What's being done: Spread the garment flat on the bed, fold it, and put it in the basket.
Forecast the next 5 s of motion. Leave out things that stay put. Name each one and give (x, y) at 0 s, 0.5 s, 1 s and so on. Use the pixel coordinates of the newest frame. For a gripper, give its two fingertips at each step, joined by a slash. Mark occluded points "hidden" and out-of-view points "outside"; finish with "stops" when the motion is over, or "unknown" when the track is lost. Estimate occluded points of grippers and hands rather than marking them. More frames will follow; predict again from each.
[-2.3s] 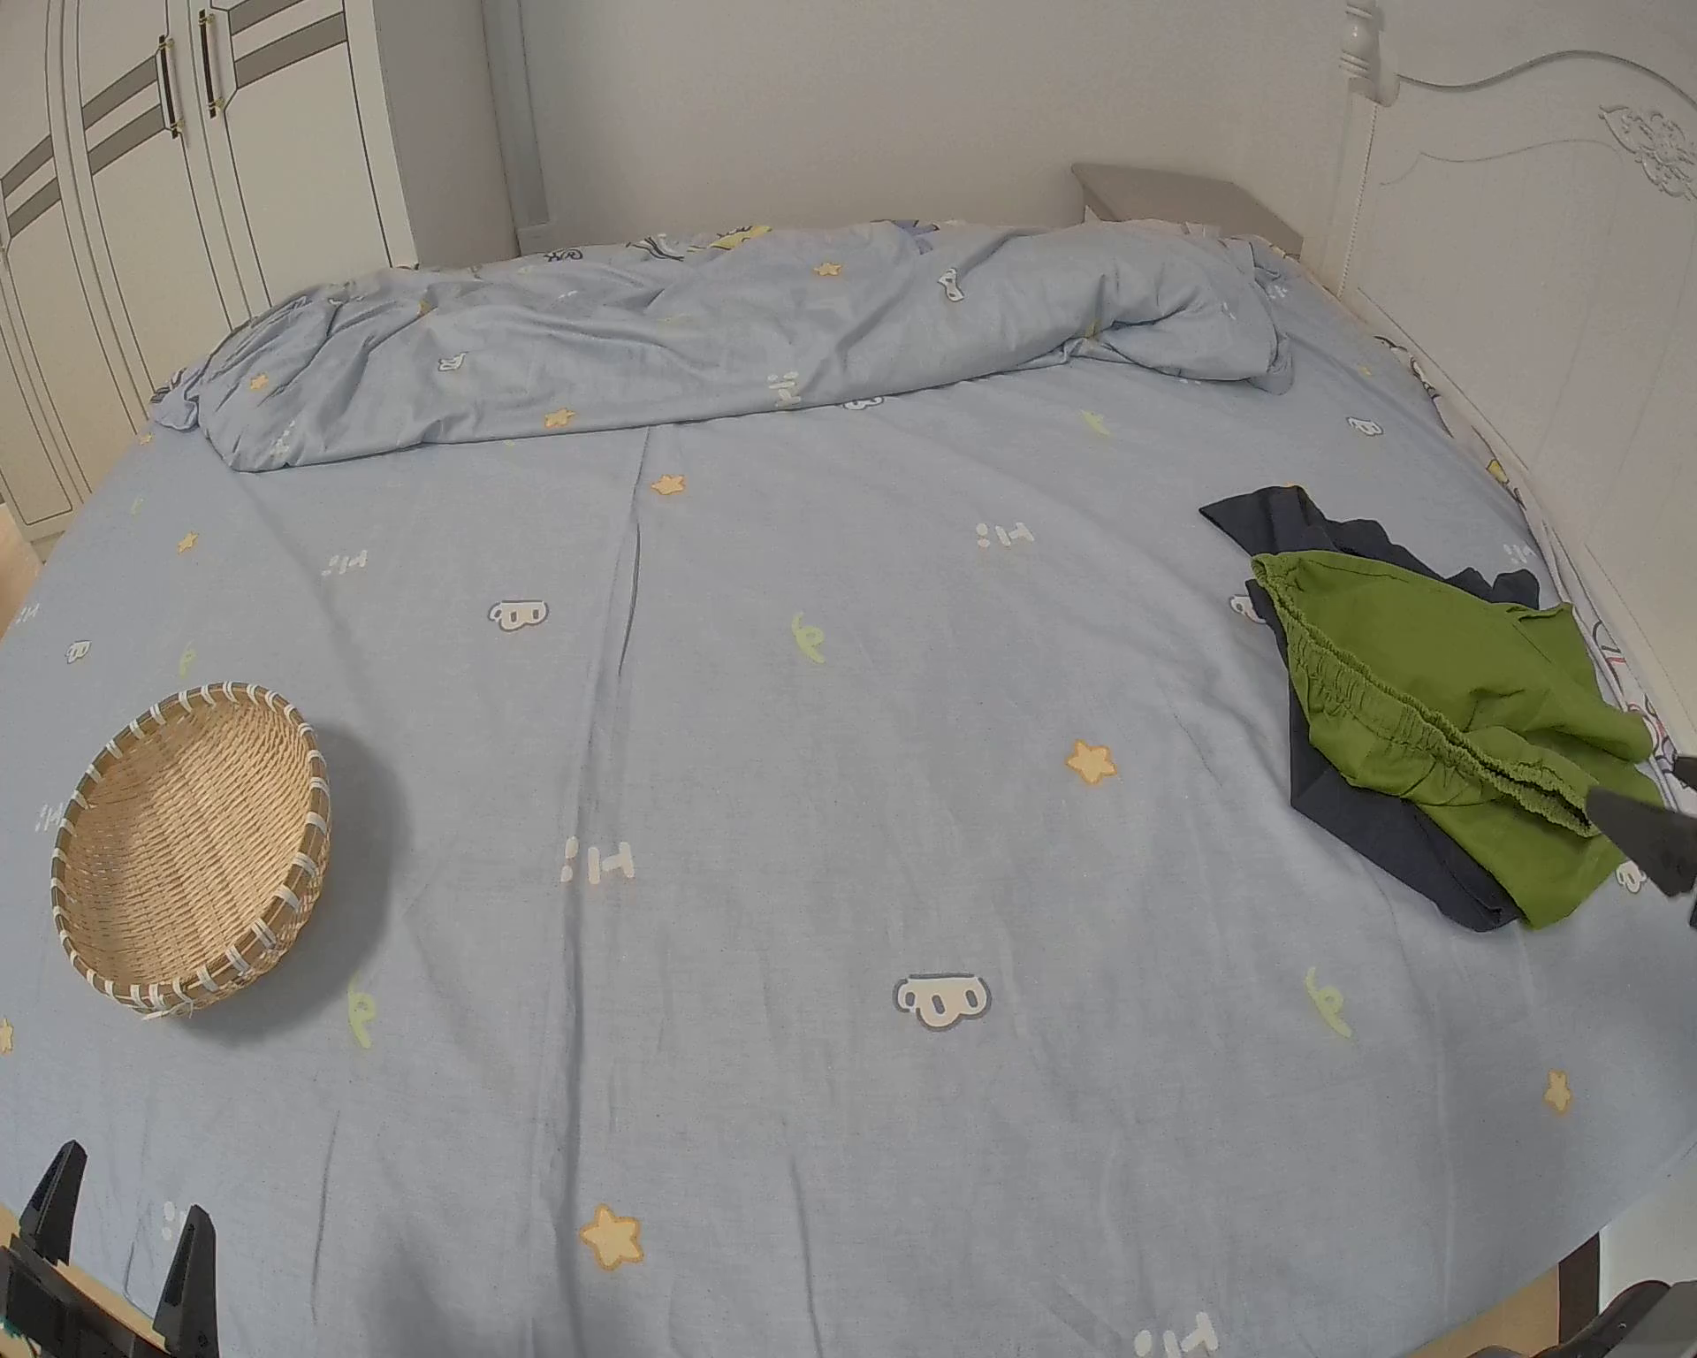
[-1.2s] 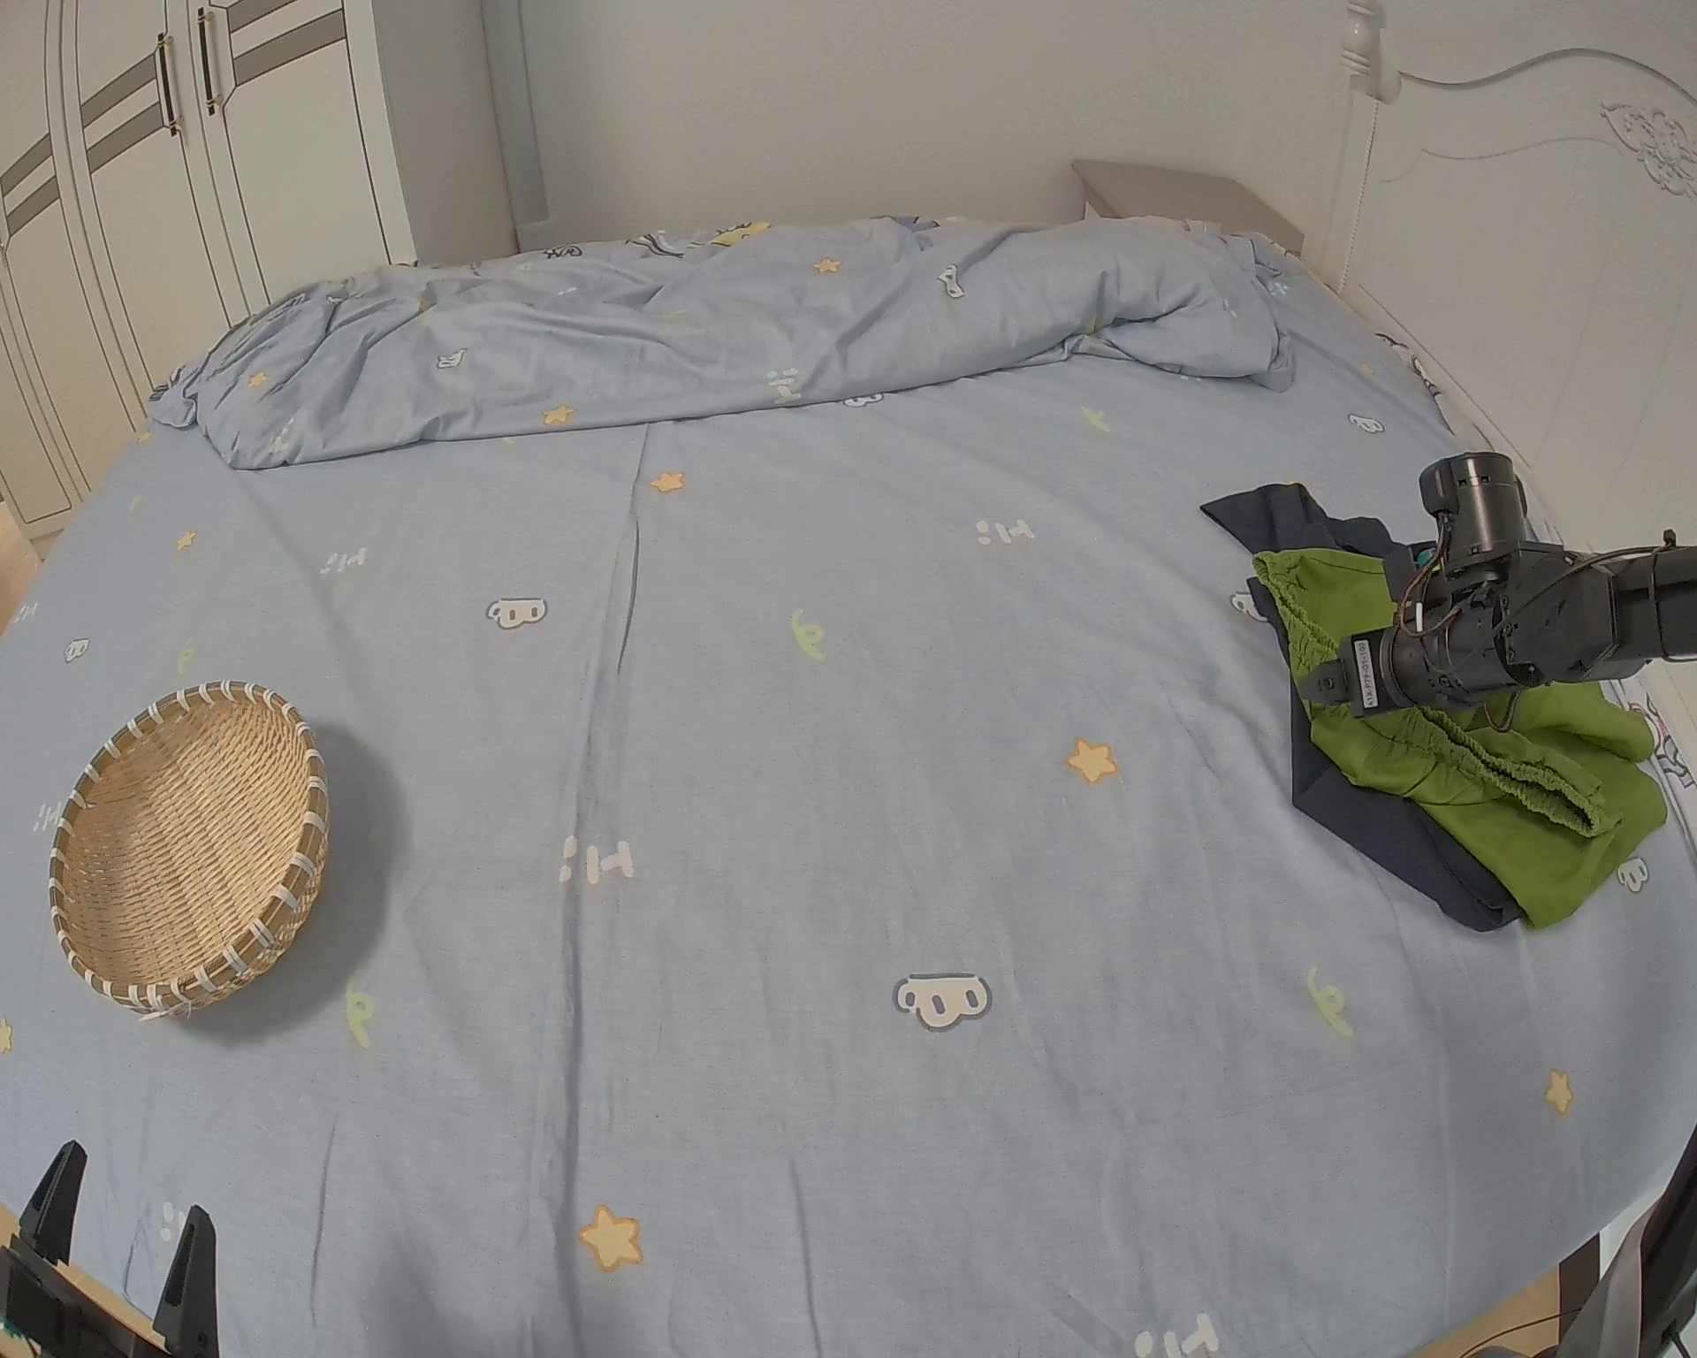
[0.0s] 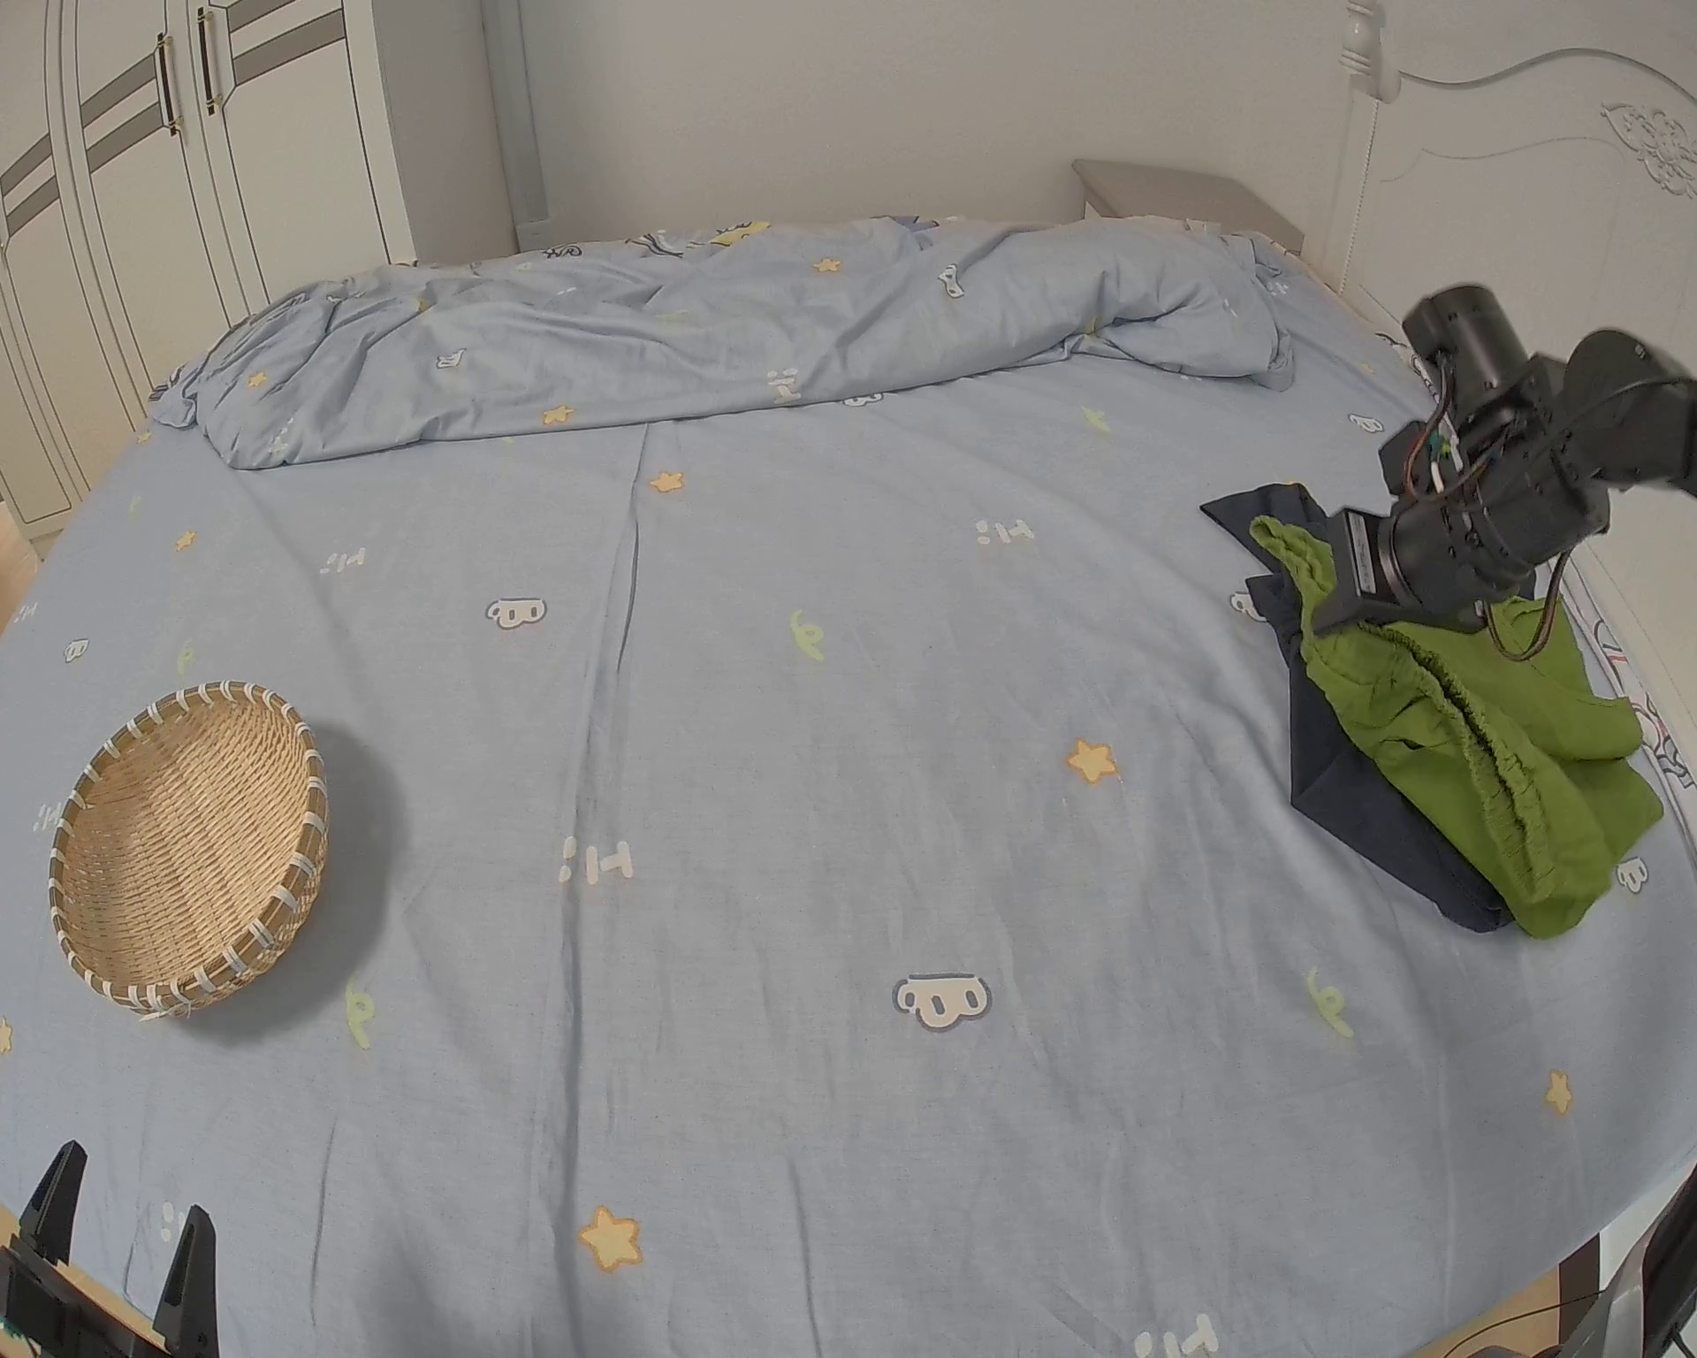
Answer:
green shorts: (1469, 716) (1285, 754) (1102, 792) (948, 836) (916, 900) (888, 944) stops
robot's left gripper: (79, 1139)/(201, 1206) (80, 1140)/(201, 1206) (80, 1139)/(201, 1206) (80, 1139)/(201, 1206) (80, 1139)/(201, 1206) (80, 1139)/(201, 1206) (79, 1138)/(204, 1209) (57, 1117)/(179, 1189) outside/(38, 1013) (372, 919)/(440, 999) (523, 1078)/(595, 1147)
robot's right gripper: (1311, 625)/(1323, 627) (1171, 667)/(1188, 668) (912, 560)/(934, 560) (682, 467)/(712, 469) (582, 641)/(735, 623) (631, 714)/(829, 679) (1065, 689)/(1199, 706) (1221, 669)/(1328, 707) (1228, 669)/(1332, 707) (1236, 725)/(1340, 757) (1243, 770)/(1346, 798)

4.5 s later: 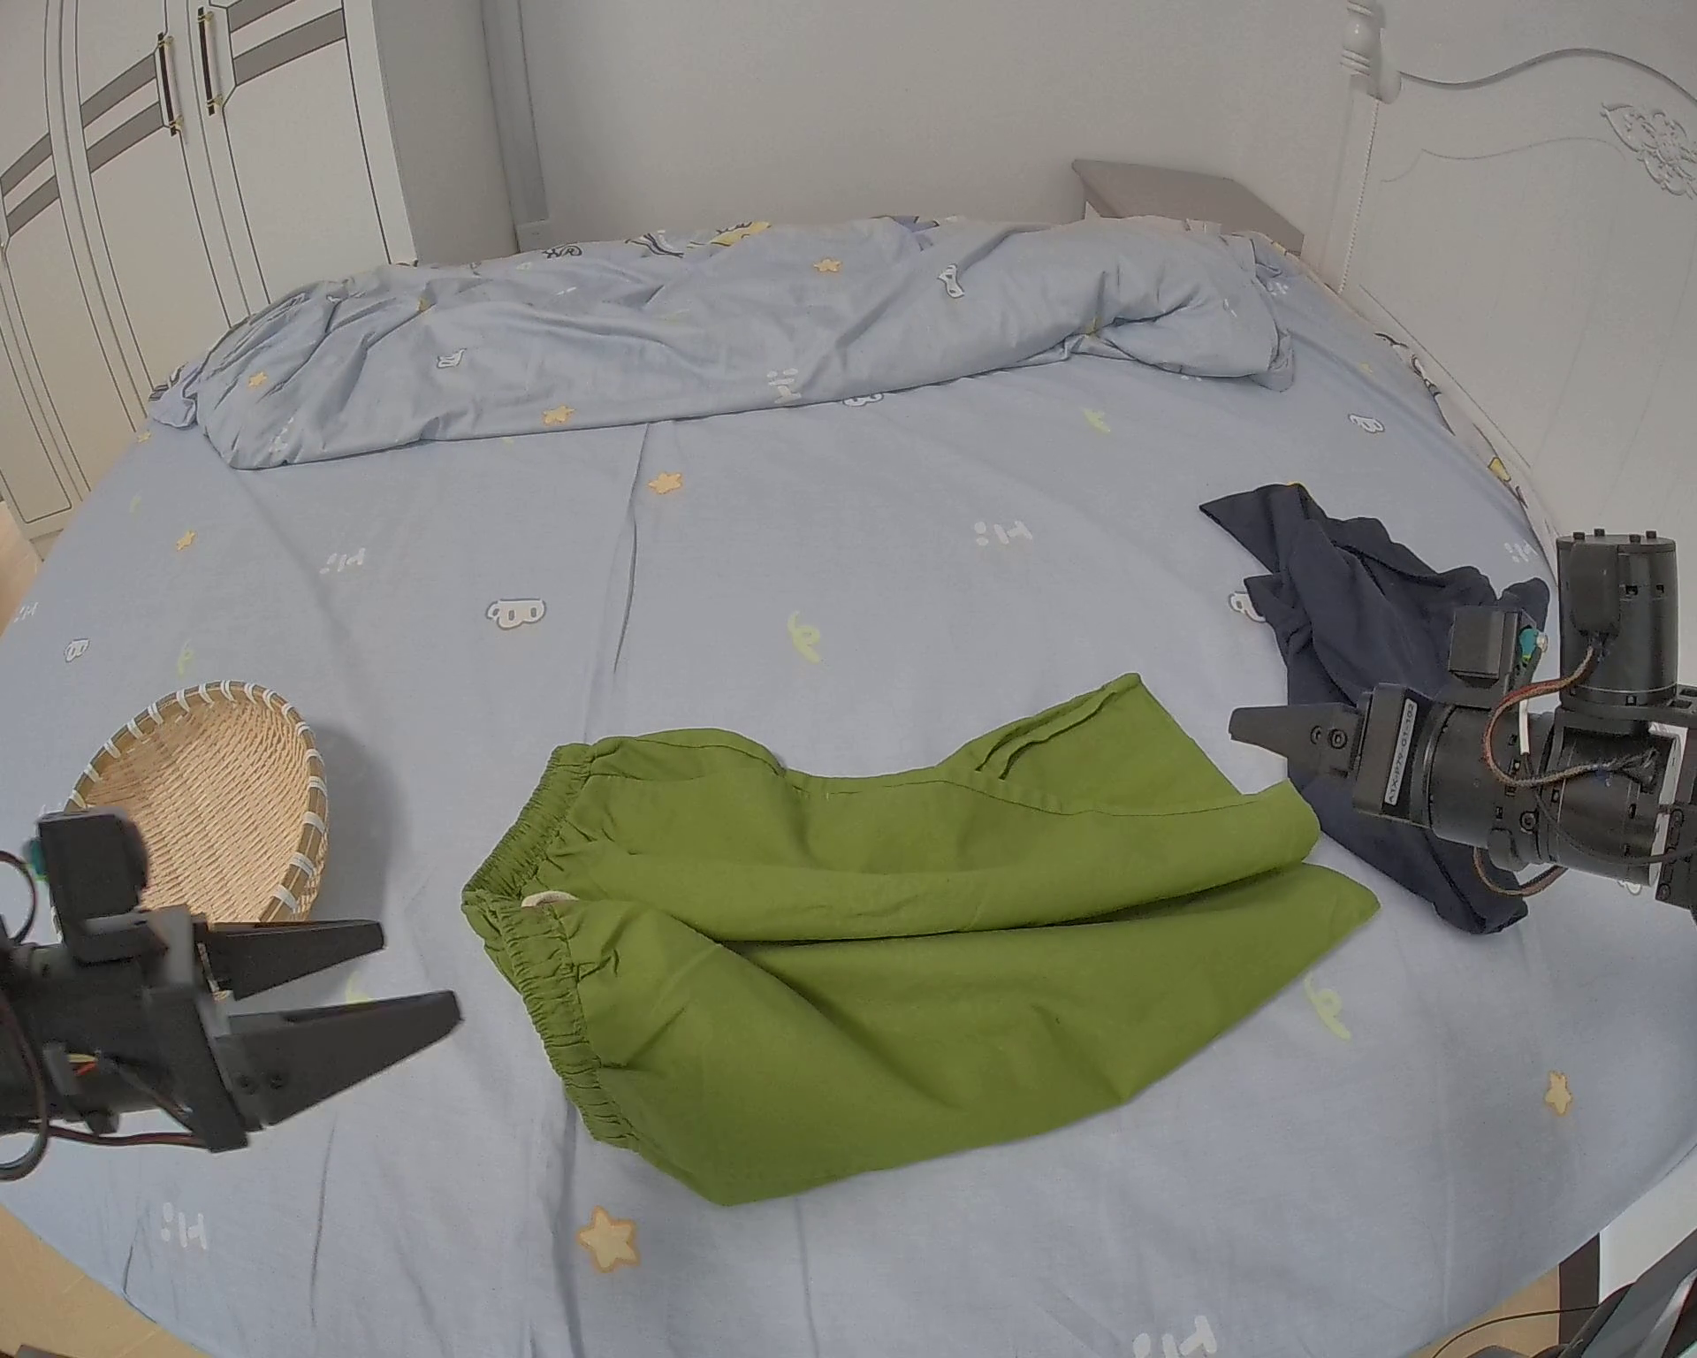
green shorts: (888, 944) (888, 944) (888, 944) (888, 944) (888, 944) (888, 947) (883, 950) (873, 950) (856, 947) (845, 949) (842, 951)
robot's left gripper: (372, 919)/(440, 999) (523, 1078)/(595, 1147) (568, 1091)/(641, 1140) (598, 1098)/(673, 1141) (609, 1070)/(682, 1118) (622, 1096)/(685, 1150) (607, 1131)/(662, 1196) (623, 1169)/(628, 1174) (504, 1129)/(509, 1132) (451, 1130)/(456, 1130) (455, 1128)/(460, 1128)
robot's right gripper: (1236, 725)/(1340, 757) (1243, 770)/(1346, 798) (1237, 782)/(1340, 809) (1236, 784)/(1340, 810) (1236, 780)/(1339, 806) (1237, 782)/(1340, 807) (1238, 781)/(1341, 806) (1241, 779)/(1343, 804) (1260, 825)/(1361, 851) (1310, 873)/(1378, 910) (1264, 917)/(1314, 954)

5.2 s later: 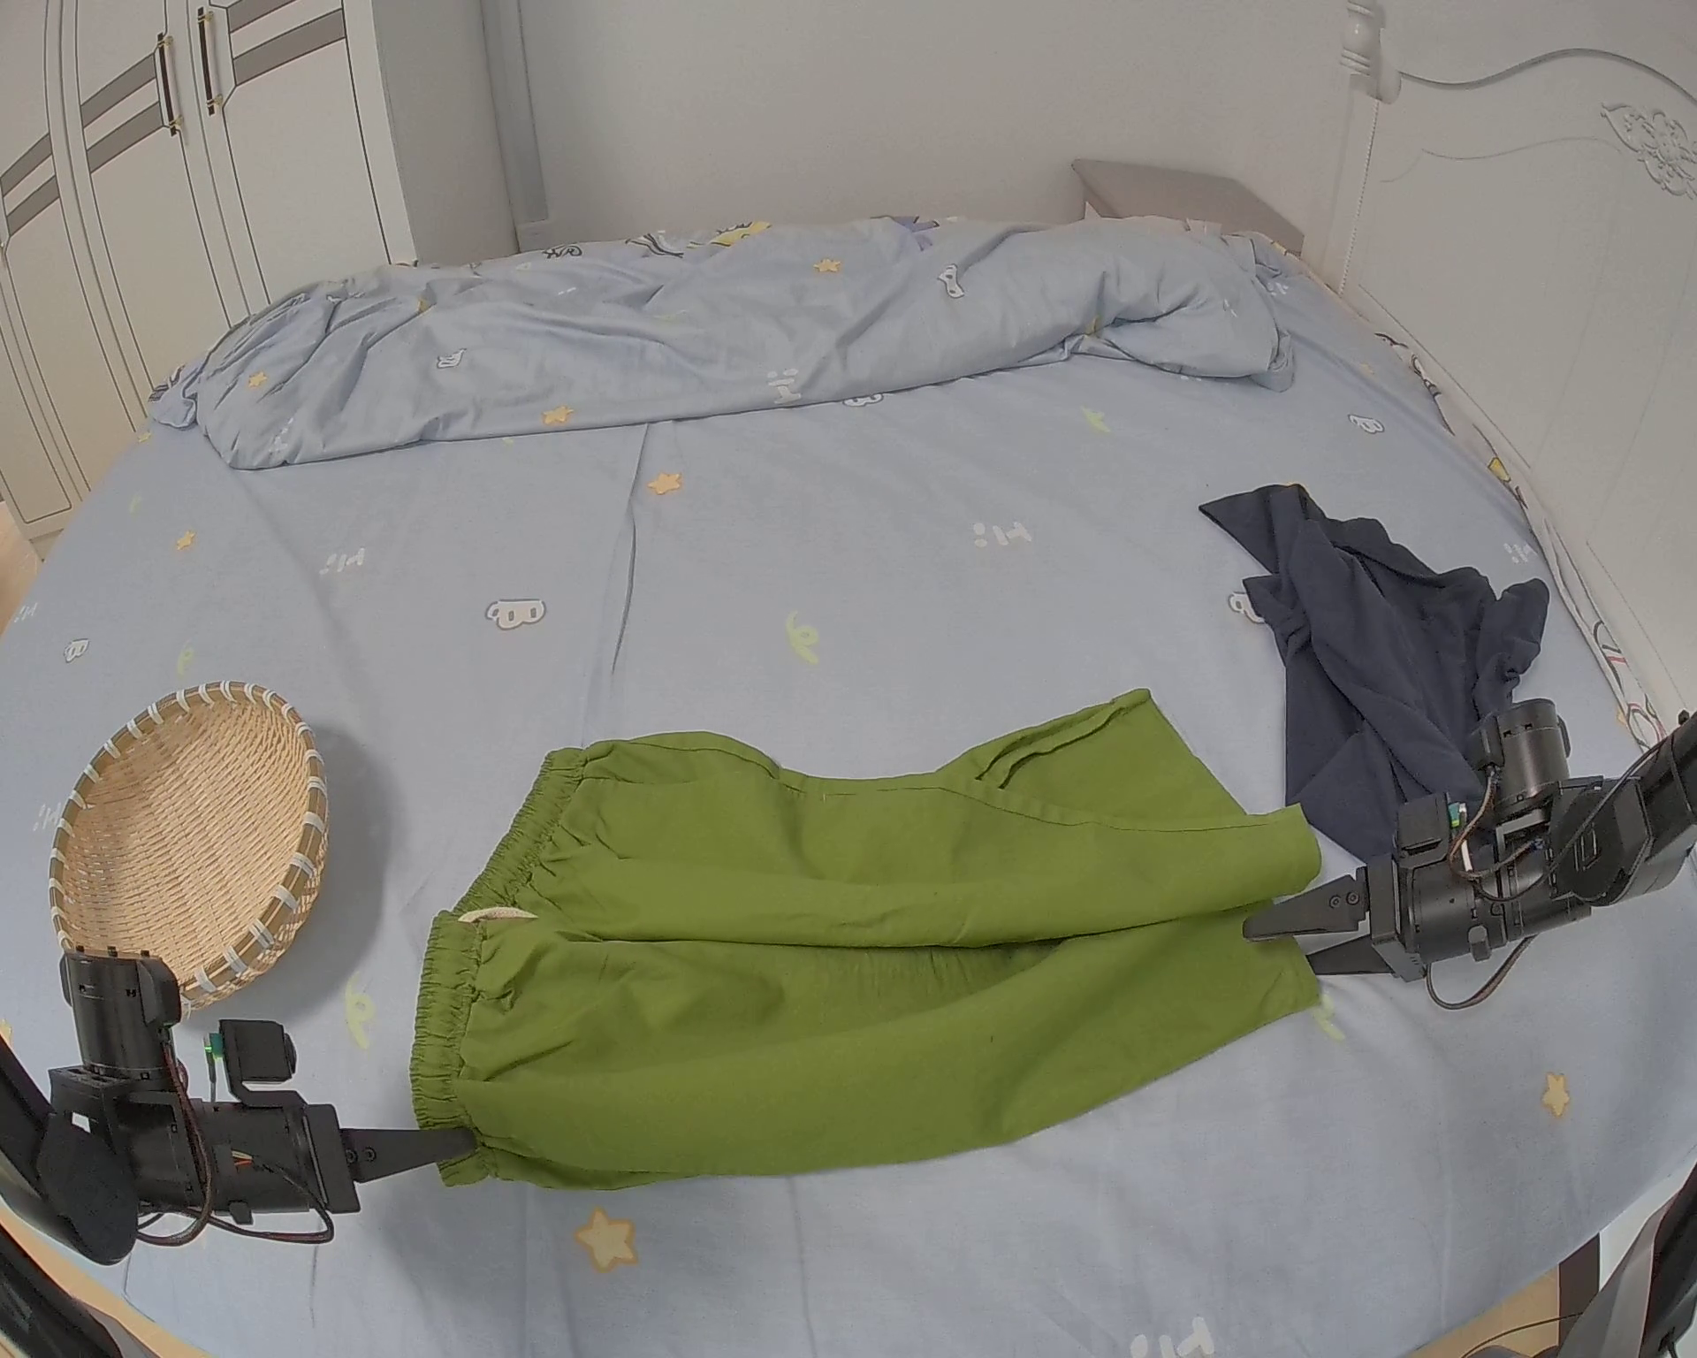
green shorts: (843, 952) (843, 955) (843, 955) (843, 957) (843, 963) (843, 968) (834, 1032) (811, 1065) stops
robot's left gripper: (462, 1133)/(467, 1133) (465, 1135)/(470, 1135) (465, 1135)/(470, 1135) (465, 1135)/(470, 1136) (462, 1135)/(467, 1135) (431, 1138)/(435, 1138) (398, 1195)/(406, 1196) (378, 1234)/(387, 1236) (371, 1234)/(397, 1240) (305, 1186)/(392, 1206) (251, 882)/(334, 866)
robot's right gripper: (1246, 935)/(1296, 970) (1224, 965)/(1259, 1004) (1238, 971)/(1257, 1013) (1263, 985)/(1269, 996) (1283, 982)/(1284, 985) (1311, 1007)/(1315, 1009) (1336, 1127)/(1342, 1126) (1343, 1181)/(1347, 1180) (1324, 1208)/(1343, 1202) (1309, 1185)/(1376, 1161) (1323, 979)/(1388, 969)

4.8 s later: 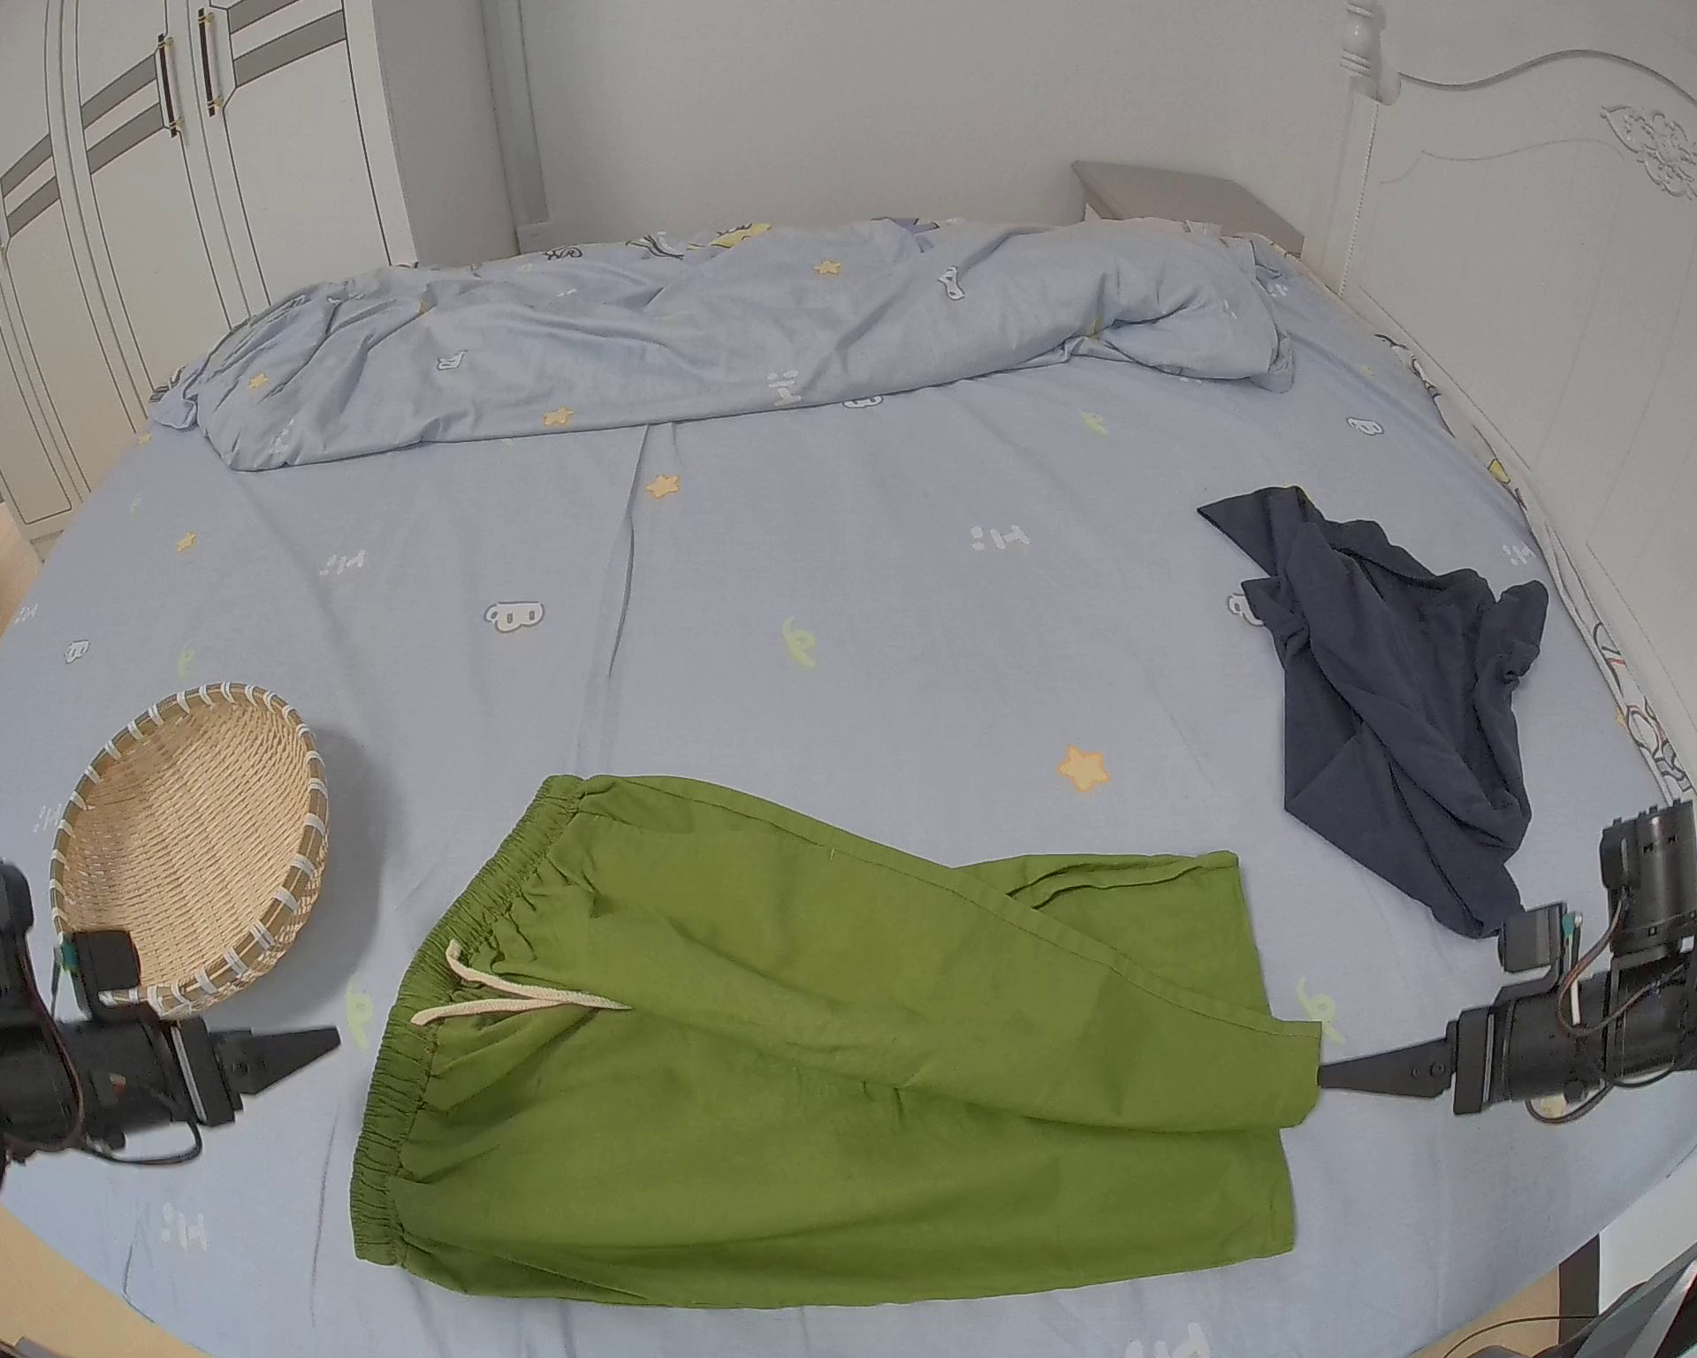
green shorts: (811, 1066) (811, 1066) (812, 1066) (813, 1066) (814, 1066) (810, 1058) (809, 1056) (807, 1056) (814, 1018) (824, 971) (833, 924)
robot's left gripper: (251, 1031)/(334, 1036) (355, 741)/(443, 700) (525, 787)/(617, 753) (541, 813)/(629, 781) (579, 810)/(588, 807) (549, 780)/(558, 777) (549, 776)/(558, 773) (548, 775)/(557, 772) (513, 757)/(522, 753) (434, 728)/(442, 723) (389, 679)/(397, 675)
robot's right gripper: (1323, 1080)/(1388, 1063) (1300, 896)/(1368, 897) (1267, 912)/(1337, 914) (1263, 920)/(1333, 921) (1264, 929)/(1334, 930) (1255, 1024)/(1327, 1020) (1233, 1039)/(1304, 1034) (1272, 1036)/(1278, 1036) (1275, 886)/(1282, 886) (1232, 581)/(1240, 583) (1184, 486)/(1194, 486)

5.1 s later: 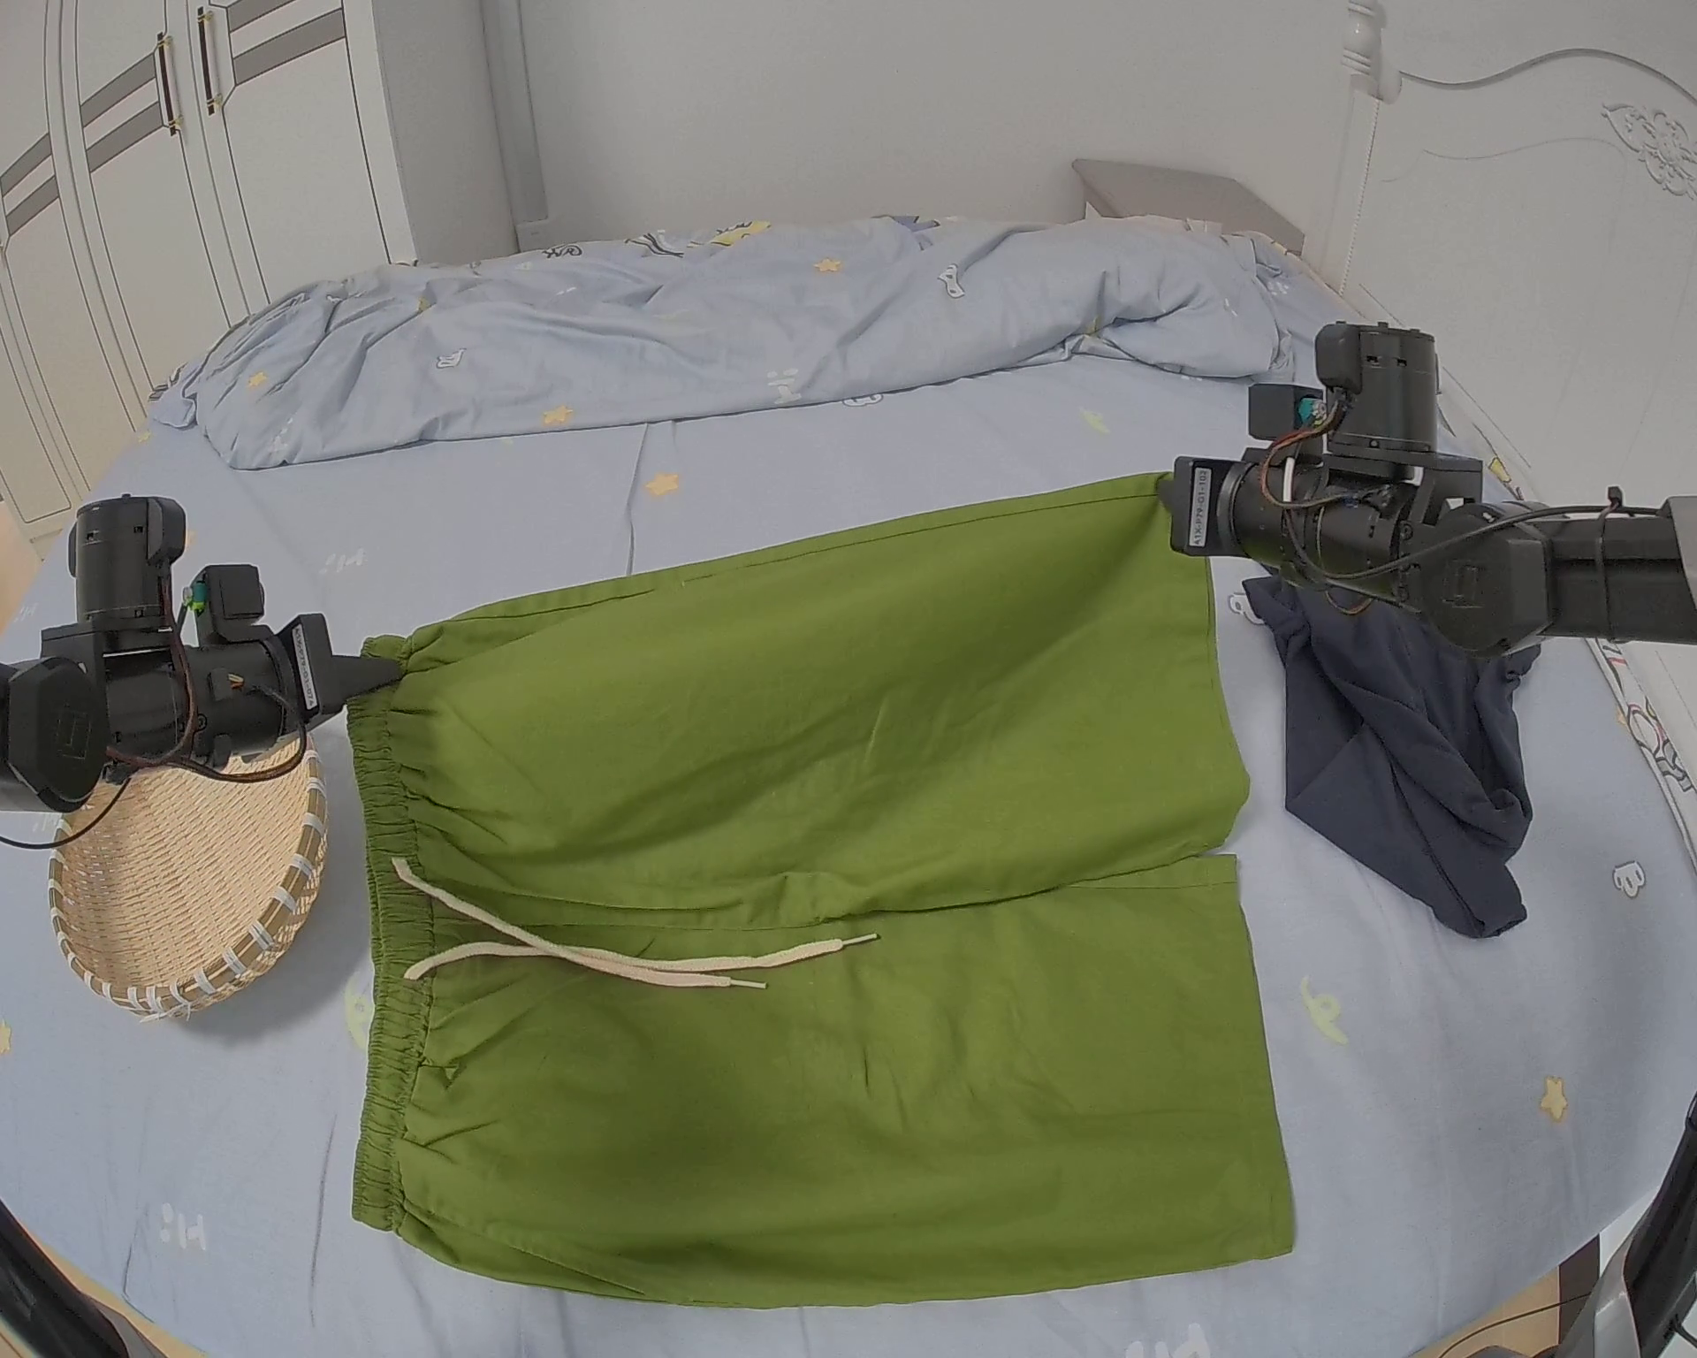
green shorts: (835, 915) (832, 926) (829, 937) (829, 950) stops
robot's left gripper: (385, 671)/(393, 667) (396, 673)/(404, 669) (407, 688)/(415, 684) (408, 707)/(464, 680) (390, 690)/(473, 651) (350, 851)/(436, 813) (361, 1173)/(444, 1158) (379, 1229)/(461, 1212) (403, 1190)/(473, 1158) (416, 1161)/(442, 1150) (390, 1162)/(397, 1160)
robot's right gripper: (1167, 490)/(1177, 490) (1112, 518)/(1121, 518) (1088, 542)/(1097, 542) (1025, 568)/(1127, 564) (1041, 564)/(1149, 567) (1131, 697)/(1240, 712) (1240, 846)/(1344, 863) (1258, 851)/(1360, 864) (1264, 844)/(1366, 858) (1265, 843)/(1367, 857) (1269, 872)/(1371, 883)

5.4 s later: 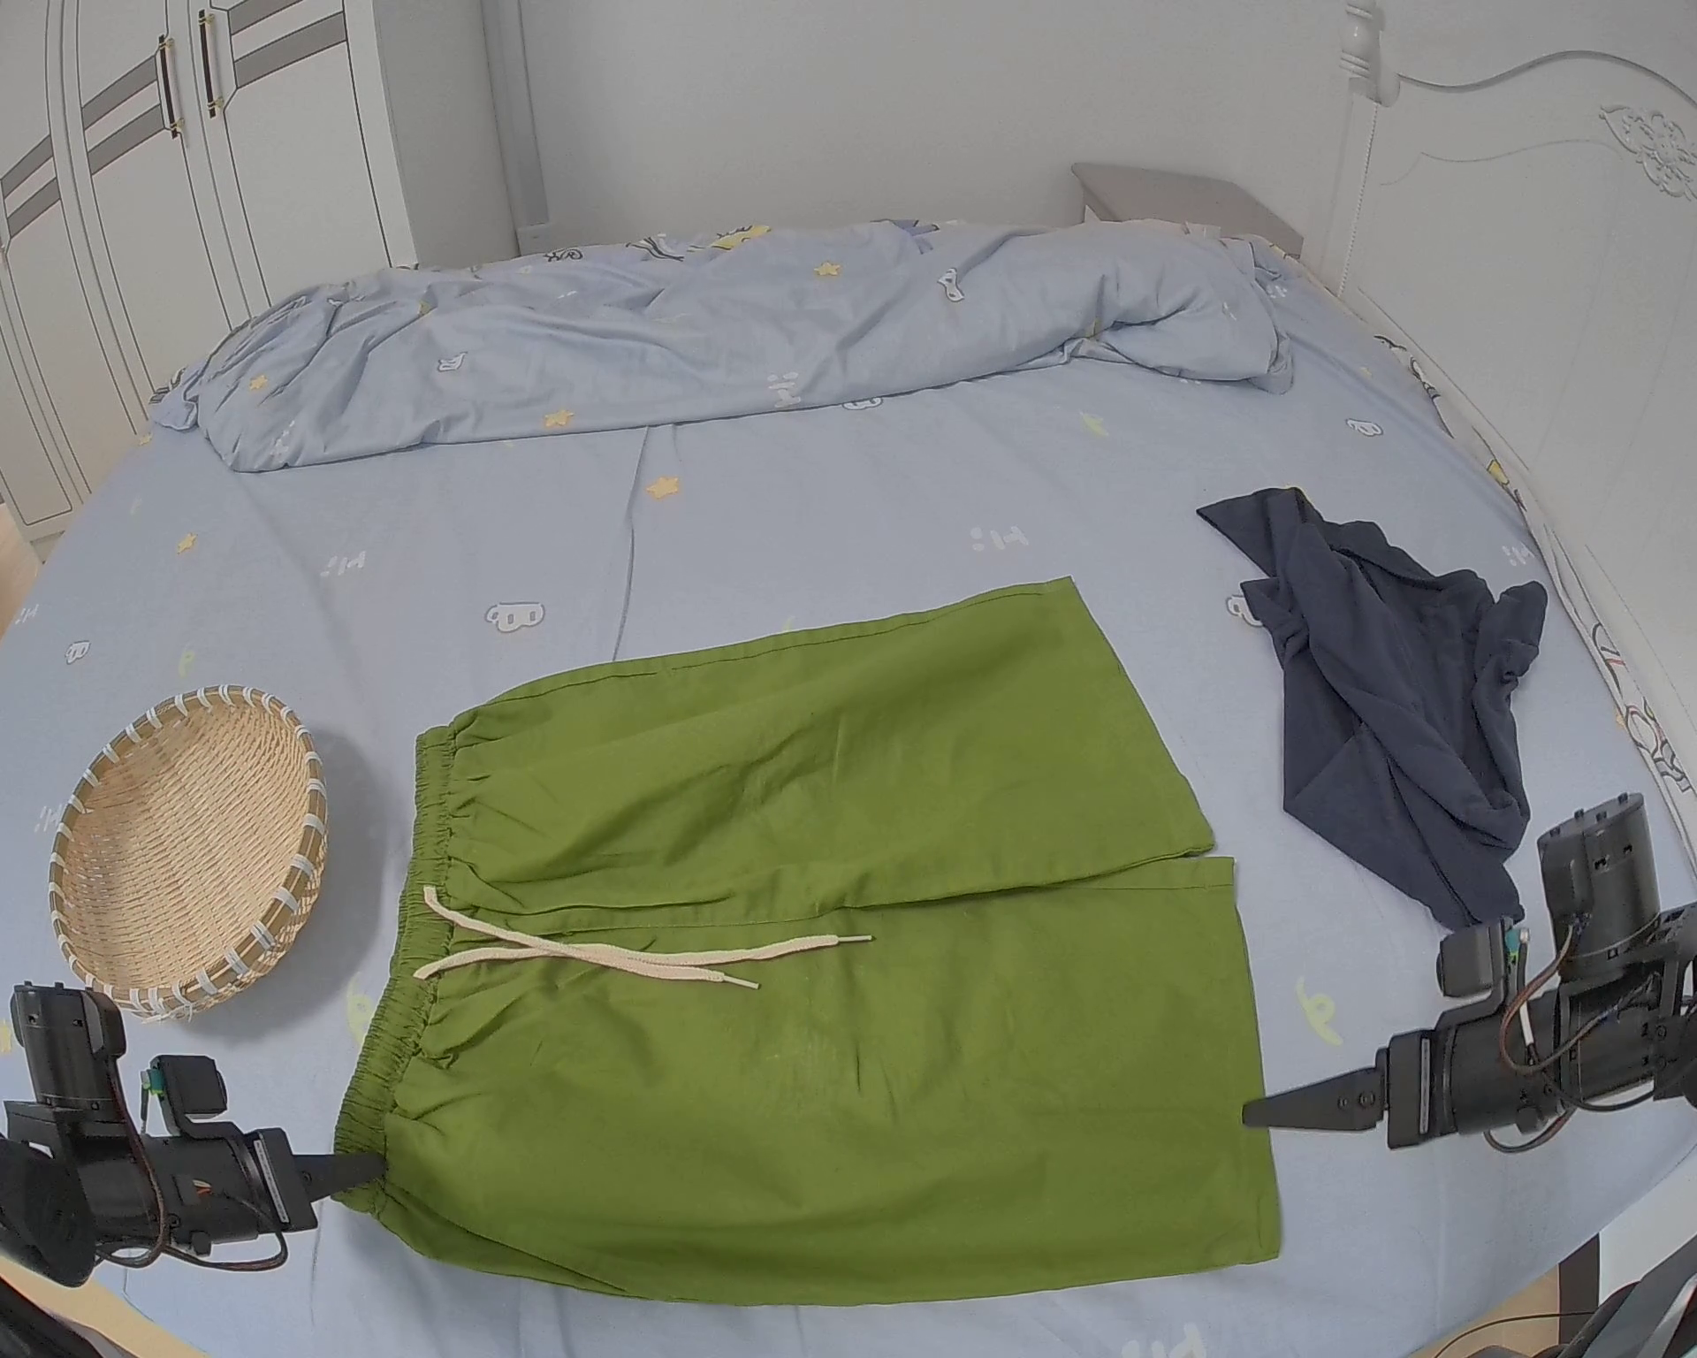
green shorts: (822, 958) (822, 959) (822, 960) (822, 964) (819, 986) (817, 1008) (819, 919) (821, 830) (820, 760) (811, 768) (803, 774)
robot's left gripper: (371, 1159)/(379, 1157) (377, 1168)/(384, 1166) (381, 1170)/(388, 1168) (381, 1170)/(389, 1169) (378, 1169)/(385, 1167) (360, 1228)/(367, 1225) (335, 1184)/(343, 1182) (276, 914)/(282, 908) (337, 740)/(346, 732) (347, 753)/(355, 747) (352, 765)/(360, 759)
robot's right gripper: (1249, 1110)/(1334, 1098) (1216, 1229)/(1302, 1208) (1176, 1259)/(1265, 1236) (1181, 1252)/(1246, 1236) (1233, 1245)/(1239, 1244) (1276, 1313)/(1282, 1310) (1287, 1221)/(1292, 1219) (1301, 796)/(1306, 797) (1204, 545)/(1212, 547) (1165, 541)/(1173, 542) (1146, 571)/(1153, 572)

